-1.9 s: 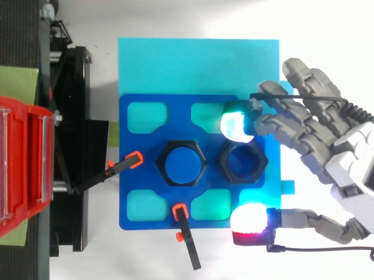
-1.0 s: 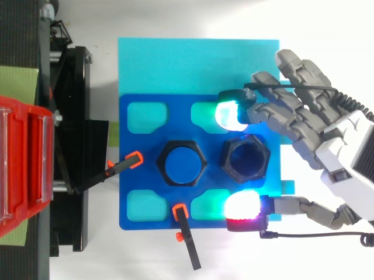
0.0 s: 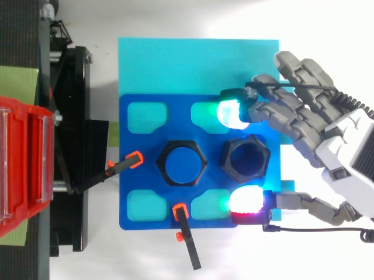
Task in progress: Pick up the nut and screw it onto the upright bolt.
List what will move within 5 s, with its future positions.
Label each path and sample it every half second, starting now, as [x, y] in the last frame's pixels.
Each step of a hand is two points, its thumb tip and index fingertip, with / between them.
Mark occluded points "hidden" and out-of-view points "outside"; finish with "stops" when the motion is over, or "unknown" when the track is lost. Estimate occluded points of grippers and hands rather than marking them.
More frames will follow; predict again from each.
black hex nut: [246, 159] [246, 159] [247, 163] [247, 163] [247, 163] [247, 163] [247, 163] [247, 160] [245, 159] [243, 150] [242, 150]
five-fingered robot hand: [243, 196]/[231, 119] [246, 192]/[235, 120] [246, 195]/[239, 131] [246, 196]/[237, 121] [249, 199]/[236, 119] [258, 200]/[244, 120] [260, 196]/[248, 120] [259, 188]/[248, 114] [257, 187]/[245, 115] [257, 177]/[243, 114] [256, 177]/[242, 115]

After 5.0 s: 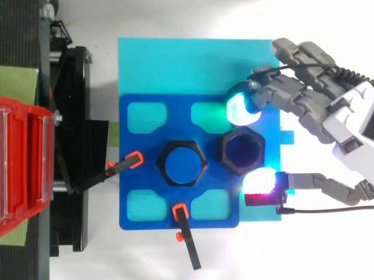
black hex nut: [242, 150] [242, 159] [240, 162] [248, 151] [239, 130] [205, 150] [187, 161] [182, 169] [181, 171] stops
five-fingered robot hand: [256, 177]/[242, 115] [255, 185]/[244, 124] [255, 188]/[241, 126] [268, 181]/[249, 111] [264, 166]/[241, 83] [231, 184]/[204, 102] [213, 192]/[184, 116] [207, 198]/[177, 126] [206, 200]/[176, 128] stops

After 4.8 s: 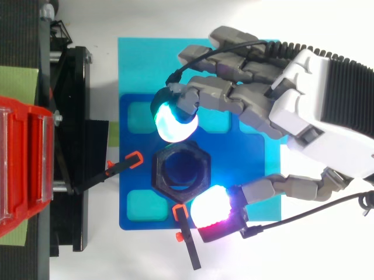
black hex nut: [181, 172] [181, 172] [181, 172] [180, 172] [179, 171] [180, 162] [180, 166] [180, 170] [180, 172] [181, 165] [179, 165]
five-fingered robot hand: [207, 201]/[176, 129] [207, 201]/[176, 129] [206, 201]/[176, 129] [205, 202]/[176, 130] [204, 202]/[174, 131] [205, 192]/[176, 120] [205, 196]/[174, 125] [205, 200]/[173, 129] [205, 201]/[172, 131] [209, 191]/[178, 122] [209, 188]/[181, 123]

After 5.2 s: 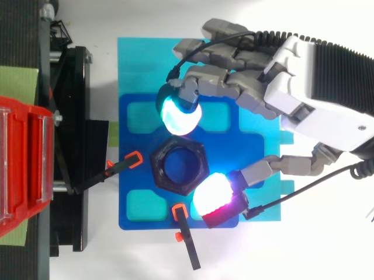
five-fingered robot hand: [209, 188]/[181, 123] [208, 191]/[180, 127] [209, 188]/[160, 112] [208, 190]/[151, 109] [211, 199]/[145, 124] [207, 217]/[149, 142] [206, 220]/[152, 148] [206, 203]/[162, 140] [206, 185]/[175, 133] [205, 172]/[185, 129] [200, 170]/[174, 123]

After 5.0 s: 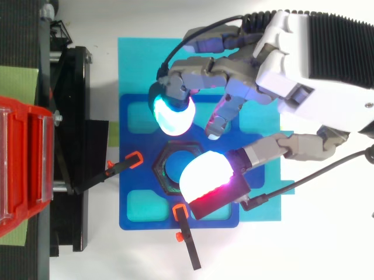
five-fingered robot hand: [200, 170]/[174, 123] [199, 178]/[126, 103] [196, 217]/[128, 142] [199, 226]/[137, 159] [203, 216]/[151, 155] [204, 207]/[162, 143] [205, 185]/[173, 134] [206, 169]/[183, 128] [208, 157]/[188, 123] [208, 147]/[160, 91] [206, 166]/[135, 97]

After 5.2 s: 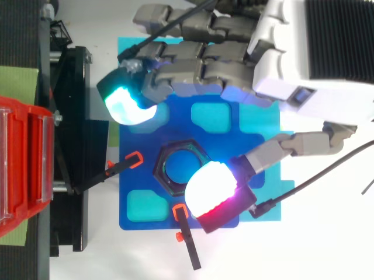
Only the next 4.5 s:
five-fingered robot hand: [205, 181]/[128, 111] [206, 201]/[131, 131] [207, 206]/[145, 143] [207, 205]/[150, 147] [204, 192]/[147, 139] [201, 187]/[149, 137] [203, 172]/[169, 128] [206, 146]/[185, 116] [199, 168]/[154, 127] [193, 191]/[123, 139]

